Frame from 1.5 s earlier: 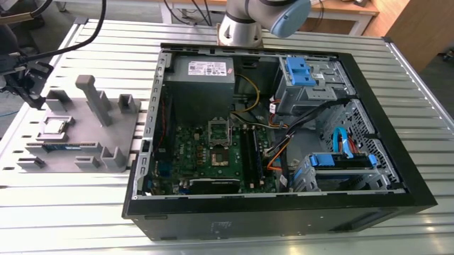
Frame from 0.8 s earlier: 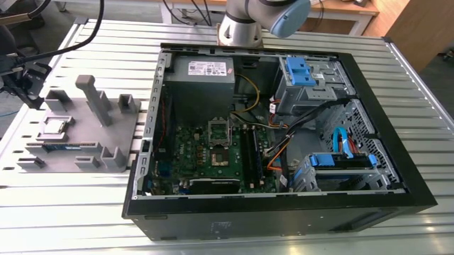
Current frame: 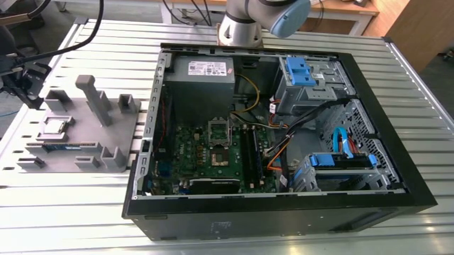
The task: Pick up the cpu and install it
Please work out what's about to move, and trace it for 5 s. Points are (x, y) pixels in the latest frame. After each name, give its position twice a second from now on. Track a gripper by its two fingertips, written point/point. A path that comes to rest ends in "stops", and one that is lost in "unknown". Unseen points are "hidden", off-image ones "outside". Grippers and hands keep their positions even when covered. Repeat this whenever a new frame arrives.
gripper: (40, 114)/(40, 114) (38, 115)/(38, 115) (35, 116)/(35, 116) (34, 119)/(34, 119) (36, 120)/(35, 120) (38, 120)/(38, 120) (41, 120)/(41, 120) (44, 121)/(43, 121) (45, 123)/(45, 123) stops

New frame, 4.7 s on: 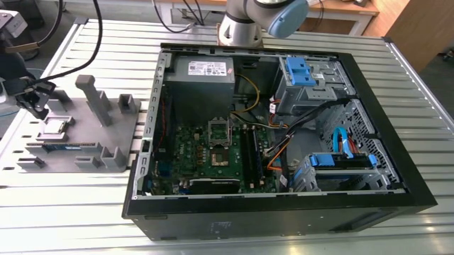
gripper: (46, 124)/(46, 124) (47, 125)/(47, 125) (49, 127)/(49, 127) (49, 127)/(49, 127) (49, 127)/(49, 127) (50, 128)/(49, 128) (50, 128)/(50, 128) (51, 129)/(50, 129) (51, 129)/(51, 129) (51, 129)/(51, 129) (55, 129)/(47, 129)

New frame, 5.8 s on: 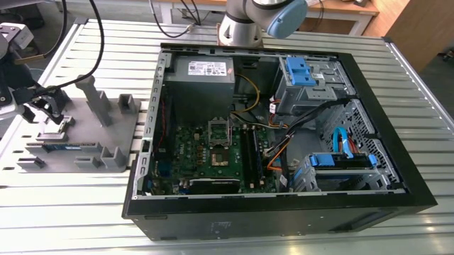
gripper: (61, 129)/(39, 128) (63, 129)/(37, 127) (63, 129)/(37, 128) (65, 130)/(40, 129) (67, 130)/(42, 130) (69, 130)/(44, 130) (70, 131)/(44, 131) (71, 132)/(45, 132) stops

